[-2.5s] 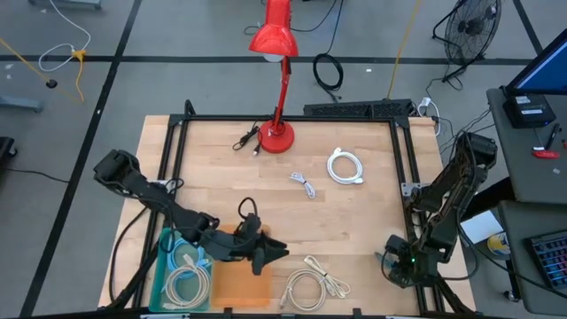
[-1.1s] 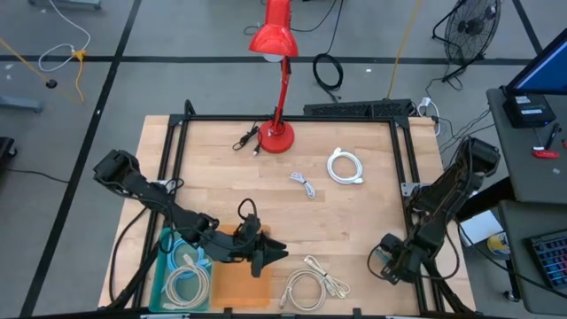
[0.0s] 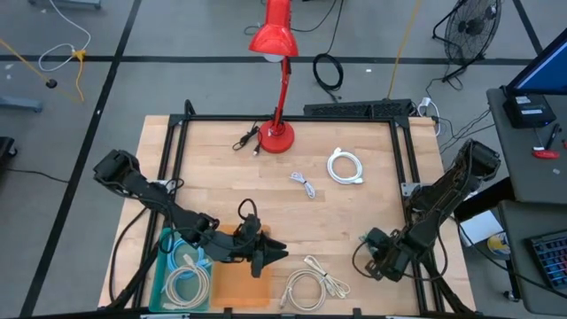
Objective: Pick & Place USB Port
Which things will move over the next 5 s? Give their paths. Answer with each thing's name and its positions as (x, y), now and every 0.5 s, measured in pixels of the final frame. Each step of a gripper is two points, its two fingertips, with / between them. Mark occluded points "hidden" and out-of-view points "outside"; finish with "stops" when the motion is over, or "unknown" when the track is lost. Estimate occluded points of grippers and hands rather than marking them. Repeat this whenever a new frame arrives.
teal USB cable bundle: (370, 248) (342, 243) (319, 237) (315, 225) (310, 212) (305, 211) (303, 214) (288, 228) (256, 245) hidden hidden
robot's left gripper: (287, 247)/(288, 254) (287, 243)/(289, 249) (292, 231)/(294, 238) (302, 217)/(302, 224) (303, 210)/(304, 218) (305, 208)/(305, 215) (305, 213)/(305, 213) (283, 235)/(283, 236) (234, 266)/(234, 267) (246, 260)/(246, 261) (244, 258)/(244, 258)
robot's right gripper: (376, 261)/(376, 261) (344, 256)/(344, 255) (318, 249)/(318, 249) (311, 239)/(311, 238) (305, 224)/(305, 224) (299, 223)/(299, 223) (299, 225)/(299, 223) (331, 268)/(320, 262) (336, 275)/(326, 269) (325, 267)/(318, 260) (325, 267)/(318, 260)

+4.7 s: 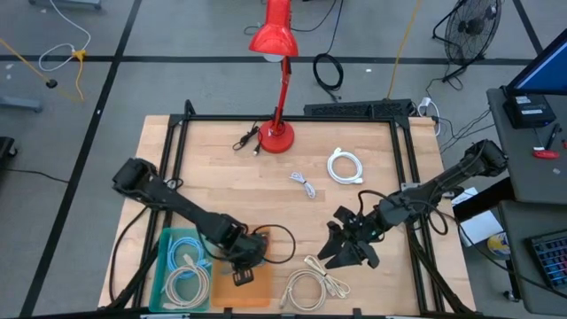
robot's left gripper: (245, 265)/(245, 265) (245, 256)/(245, 257) (246, 256)/(247, 258) (241, 253)/(243, 260) (240, 260)/(243, 267) (243, 275)/(243, 275) (244, 268)/(244, 268) (249, 262)/(249, 262) (268, 232)/(268, 232) (265, 200)/(265, 200) (262, 201)/(262, 201)
robot's right gripper: (325, 266)/(318, 260) (325, 266)/(318, 260) (325, 267)/(318, 260) (325, 267)/(318, 260) (325, 267)/(318, 260) (325, 268)/(318, 261) (325, 269)/(319, 262) (325, 269)/(319, 262) (315, 255)/(312, 248) (304, 190)/(310, 187) (332, 158)/(341, 155)

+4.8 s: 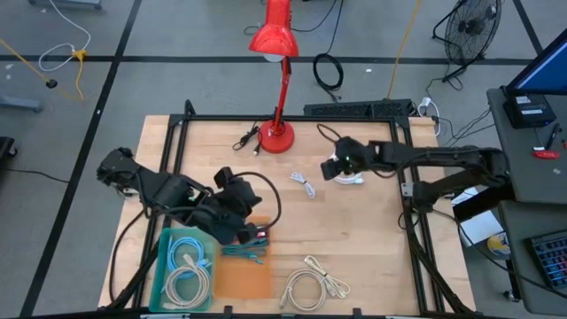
robot's left gripper: (262, 198)/(262, 199) (259, 201)/(259, 201) (257, 200)/(257, 200) (262, 205)/(262, 206) (276, 238)/(277, 239) (277, 262)/(277, 263) (275, 270)/(275, 270) (271, 276)/(271, 276) stops
robot's right gripper: (323, 167)/(331, 164) (331, 165)/(339, 161) (321, 184)/(328, 179) (309, 229)/(314, 223) (321, 266)/(324, 260) (312, 281)/(313, 274) (306, 298)/(306, 288) (312, 294)/(313, 285) (313, 284)/(315, 275) (318, 278)/(320, 270) (320, 275)/(320, 274)

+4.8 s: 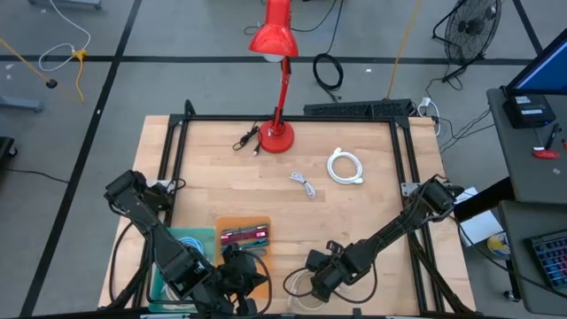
coiled beige cable: (308, 290) (305, 278) (301, 266) (292, 217) (281, 176) (278, 183) (281, 199) (283, 208) (281, 208) (257, 155) (267, 137)
robot's left gripper: (268, 279)/(268, 279) (271, 275)/(271, 275) (272, 256)/(272, 256) (245, 205)/(245, 205) (229, 153)/(229, 153) (243, 140)/(245, 143) (259, 168)/(266, 170) (271, 195)/(276, 200) (274, 200)/(275, 201) (249, 161)/(250, 163) (247, 124)/(249, 127)
robot's right gripper: (320, 276)/(320, 274) (316, 270)/(317, 268) (312, 258)/(313, 257) (304, 208)/(305, 207) (293, 158)/(294, 157) (285, 165)/(286, 163) (290, 188)/(290, 186) (291, 189)/(291, 188) (289, 195)/(291, 191) (285, 182)/(287, 177) (279, 146)/(283, 141)

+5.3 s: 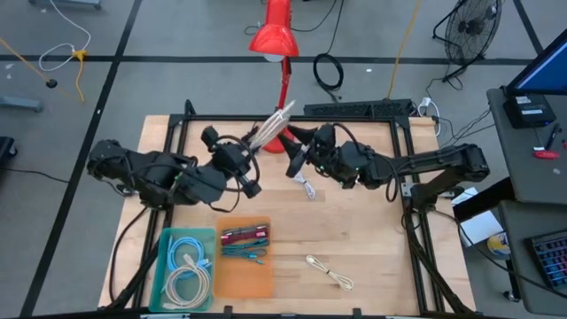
coiled beige cable: (273, 127) (275, 132) (281, 139) (281, 142) (282, 144) (282, 146) (282, 144) (286, 139) (301, 123) (301, 129) (298, 132)
robot's left gripper: (257, 141)/(259, 143) (261, 149)/(263, 152) (270, 156)/(272, 158) (264, 149)/(266, 151) (267, 152)/(269, 154) (269, 156)/(270, 159) (269, 156)/(271, 158) (250, 162)/(258, 173) (264, 145)/(270, 152) (272, 119)/(281, 128) (274, 134)/(286, 148)
robot's right gripper: (279, 133)/(287, 126) (280, 127)/(289, 119) (282, 124)/(286, 121) (277, 130)/(282, 125) (272, 138)/(280, 129) (275, 133)/(281, 126) (277, 132)/(277, 132) (288, 129)/(288, 128) (315, 105)/(315, 105) stops

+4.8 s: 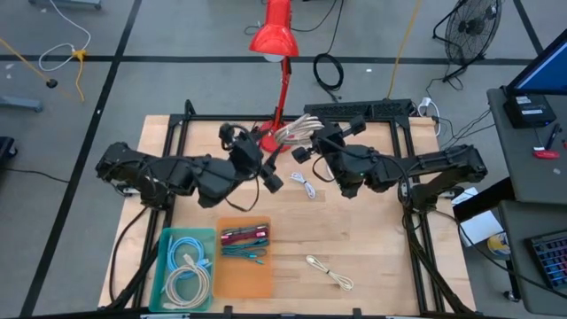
coiled beige cable: (299, 131) (296, 133) (297, 136) (292, 148) (251, 128) (227, 206) (215, 253) (212, 252) (188, 250) (191, 262) (191, 262)
robot's left gripper: (271, 128)/(284, 141) (271, 130)/(284, 143) (273, 130)/(282, 140) (277, 140)/(278, 142) (242, 129)/(243, 130) (210, 206)/(212, 207) (201, 258)/(202, 258) (203, 258)/(205, 258) (162, 253)/(164, 253) (172, 264)/(174, 264) (174, 261)/(176, 261)
robot's right gripper: (315, 112)/(315, 112) (311, 113)/(312, 113) (312, 122)/(312, 122) (306, 138)/(307, 138) (318, 163)/(326, 156) (364, 143)/(372, 134) (377, 148)/(383, 140) (380, 154)/(385, 148) (374, 156)/(379, 150) (376, 145)/(382, 139) (376, 145)/(382, 139)

